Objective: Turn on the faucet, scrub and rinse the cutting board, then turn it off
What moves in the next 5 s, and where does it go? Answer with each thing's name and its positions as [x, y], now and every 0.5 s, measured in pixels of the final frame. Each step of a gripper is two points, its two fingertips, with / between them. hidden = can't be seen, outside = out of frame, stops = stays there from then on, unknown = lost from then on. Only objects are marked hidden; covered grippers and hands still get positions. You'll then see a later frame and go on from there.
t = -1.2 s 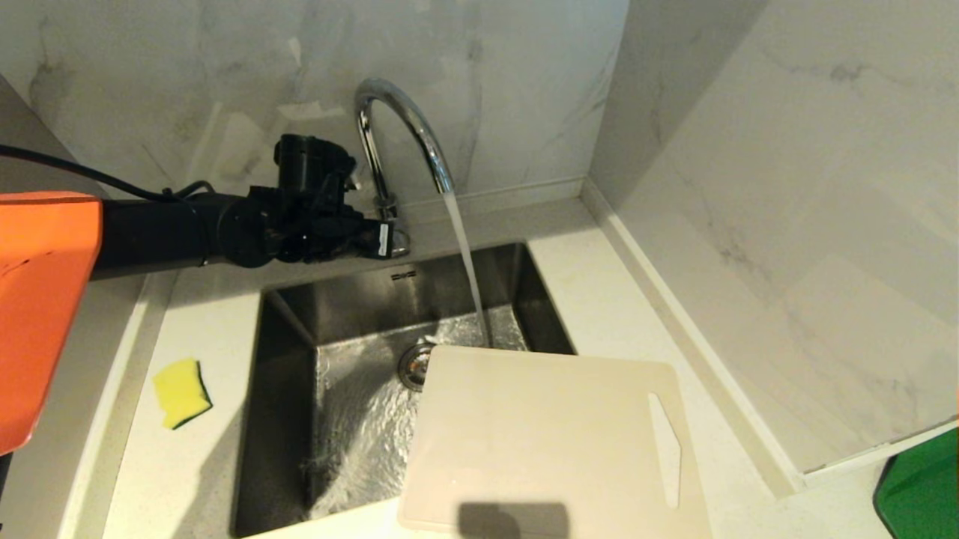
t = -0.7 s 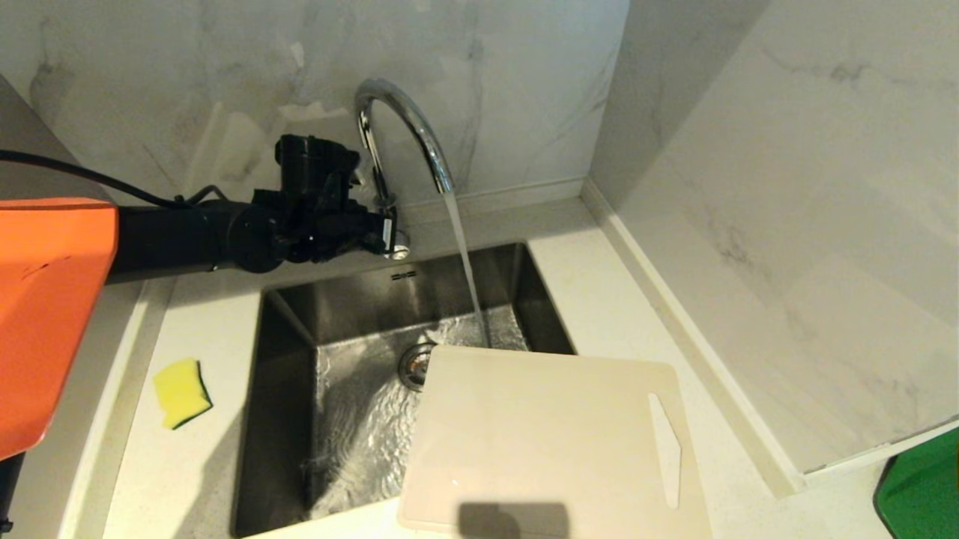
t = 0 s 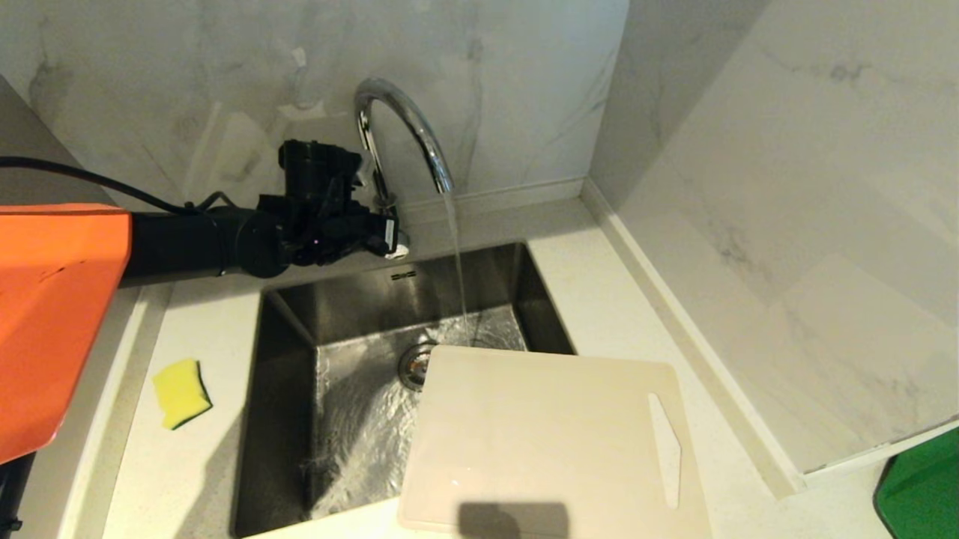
robot's left gripper: [380, 233]/[381, 233] [373, 232]/[374, 232] [368, 226]/[369, 226] [354, 245]/[355, 246] [294, 263]/[295, 263] [185, 286]/[186, 286] [74, 307]/[76, 307] outside outside outside outside

